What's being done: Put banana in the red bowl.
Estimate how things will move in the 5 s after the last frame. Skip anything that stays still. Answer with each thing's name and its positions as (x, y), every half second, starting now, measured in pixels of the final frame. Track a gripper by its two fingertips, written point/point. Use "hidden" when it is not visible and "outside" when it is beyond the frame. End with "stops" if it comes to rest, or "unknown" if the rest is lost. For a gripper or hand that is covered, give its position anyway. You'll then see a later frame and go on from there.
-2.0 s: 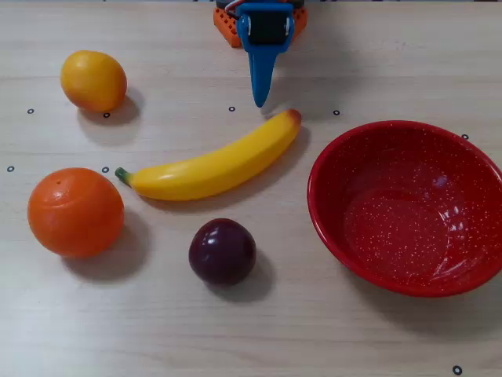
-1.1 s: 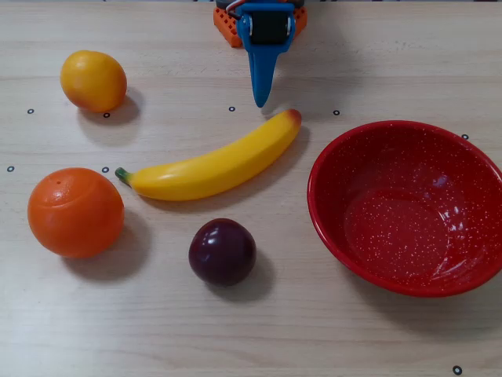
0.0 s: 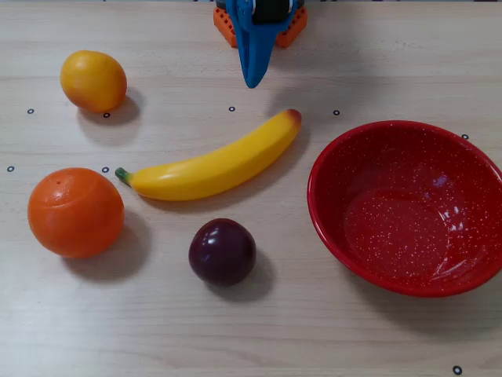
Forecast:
blue robot gripper: (249, 86)/(253, 88) (242, 77)/(245, 79) (213, 85)/(236, 105) (202, 106)/(252, 138) (203, 126)/(256, 159) (210, 135)/(270, 170) (217, 152)/(264, 200) (217, 160)/(259, 214) (217, 160)/(259, 214) (217, 160)/(253, 210) (219, 161)/(247, 204)

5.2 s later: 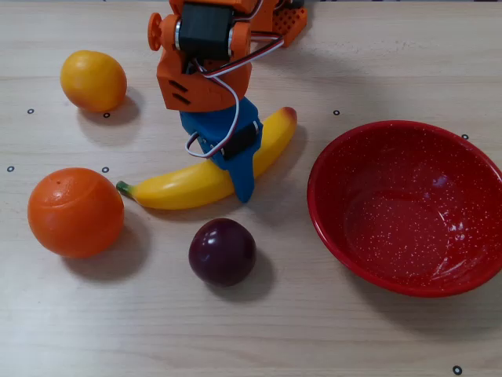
yellow banana: (219, 173) (218, 173) (218, 169) (221, 158) (224, 141) (224, 102) (255, 70) (317, 86) (384, 126) (400, 168) (413, 177)
blue robot gripper: (220, 161)/(245, 202) (221, 161)/(244, 202) (222, 157)/(244, 198) (224, 147)/(246, 188) (227, 130)/(252, 172) (230, 95)/(259, 134) (266, 67)/(304, 99) (324, 79)/(374, 108) (383, 112)/(447, 141) (396, 152)/(457, 179) (397, 168)/(462, 183)

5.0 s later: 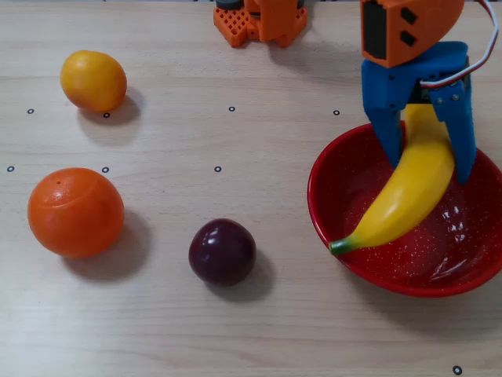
yellow banana: (413, 177) (417, 180) (426, 185) stops
blue robot gripper: (397, 168)/(462, 183) (387, 181)/(458, 185) (385, 185)/(452, 187) (360, 168)/(402, 170) (335, 151)/(353, 152) (304, 128)/(307, 130) (270, 103)/(272, 106) (262, 101)/(263, 103) (261, 106)/(263, 108) (261, 112)/(262, 114) (260, 112)/(261, 114)

